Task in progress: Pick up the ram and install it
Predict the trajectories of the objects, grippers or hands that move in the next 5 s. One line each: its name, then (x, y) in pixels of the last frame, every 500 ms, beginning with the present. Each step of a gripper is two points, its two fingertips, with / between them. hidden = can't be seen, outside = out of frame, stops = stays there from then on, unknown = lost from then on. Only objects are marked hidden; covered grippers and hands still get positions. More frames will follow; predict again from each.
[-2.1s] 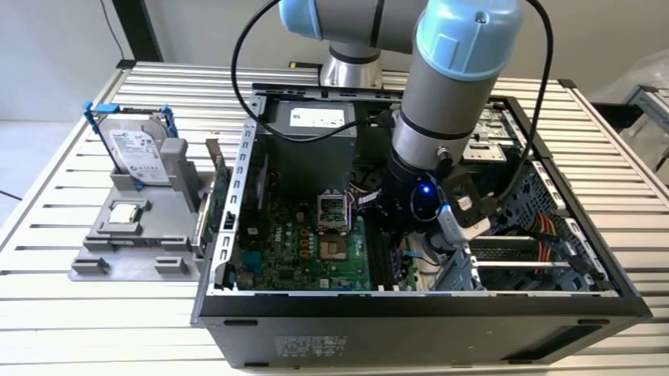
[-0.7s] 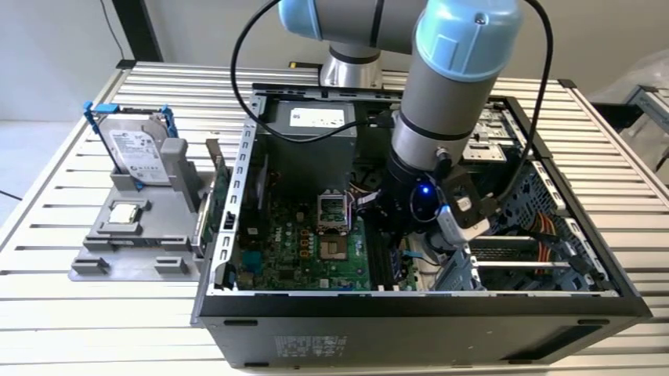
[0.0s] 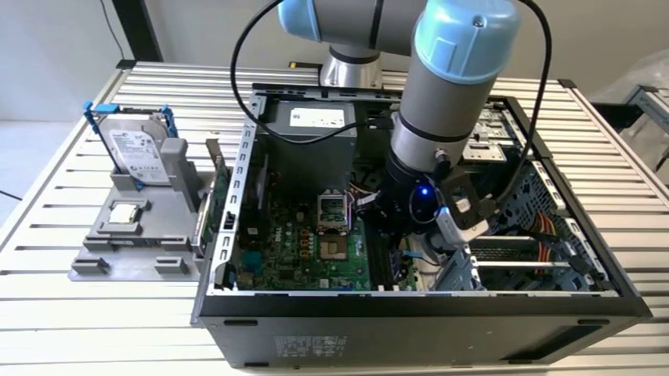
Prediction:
gripper: (391, 244)/(391, 244) (391, 244)/(391, 244) (391, 244)/(391, 244) (391, 244)/(391, 244) (390, 245)/(390, 245) (390, 246)/(390, 246) (420, 241)/(363, 240) (420, 241)/(363, 240) (420, 241)/(363, 240) (422, 238)/(364, 237) (426, 229)/(366, 228)

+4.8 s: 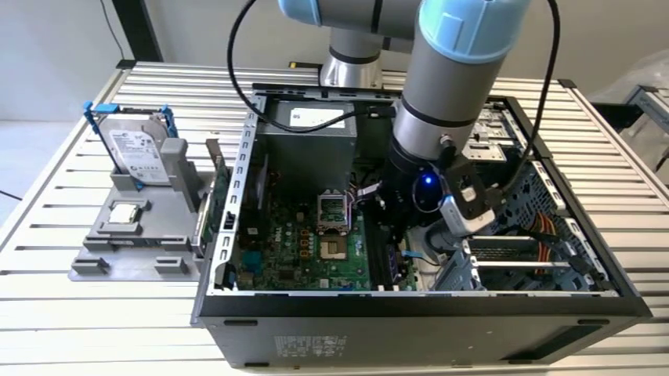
gripper: (424, 233)/(365, 231) (427, 227)/(367, 226) (395, 232)/(395, 232) stops

